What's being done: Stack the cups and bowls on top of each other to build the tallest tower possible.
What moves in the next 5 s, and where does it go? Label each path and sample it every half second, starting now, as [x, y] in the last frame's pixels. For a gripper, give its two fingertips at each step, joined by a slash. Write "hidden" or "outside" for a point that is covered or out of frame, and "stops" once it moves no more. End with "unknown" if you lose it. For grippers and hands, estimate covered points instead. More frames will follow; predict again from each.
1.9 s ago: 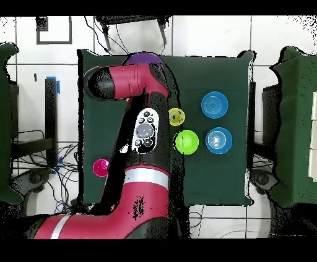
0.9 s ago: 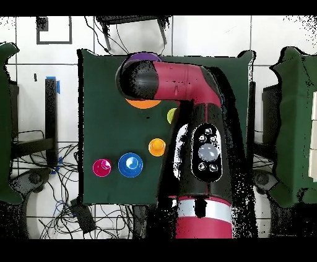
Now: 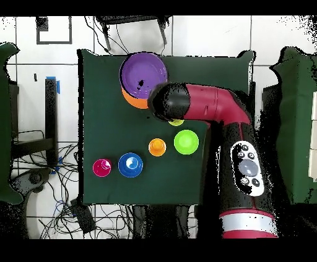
gripper: [168, 96]/[178, 99] [163, 122]/[173, 124] [155, 129]/[165, 130] [146, 126]/[156, 126] [147, 135]/[156, 135] [151, 141]/[160, 140] [151, 140]/[161, 140] [151, 143]/[160, 144] [149, 148]/[158, 149] [153, 151]/[153, 151] [154, 147]/[154, 147]

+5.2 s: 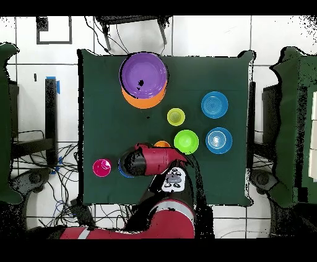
gripper: [154, 147]/[154, 147] [154, 149]/[154, 149] [150, 144]/[150, 144] [139, 115]/[139, 115] [128, 94]/[128, 94] [127, 92]/[127, 92] [126, 81]/[126, 81] [122, 70]/[122, 70] [126, 68]/[126, 68] [129, 69]/[129, 69] [131, 64]/[131, 64]

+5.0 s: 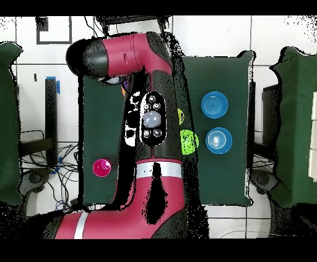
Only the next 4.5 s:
gripper: [132, 63]/[132, 63] [139, 61]/[139, 61] [137, 68]/[137, 68] [135, 73]/[135, 73] [134, 72]/[134, 72] [133, 71]/[133, 71] [133, 72]/[133, 72] [133, 77]/[133, 77] [134, 79]/[134, 79] [128, 78]/[139, 78]

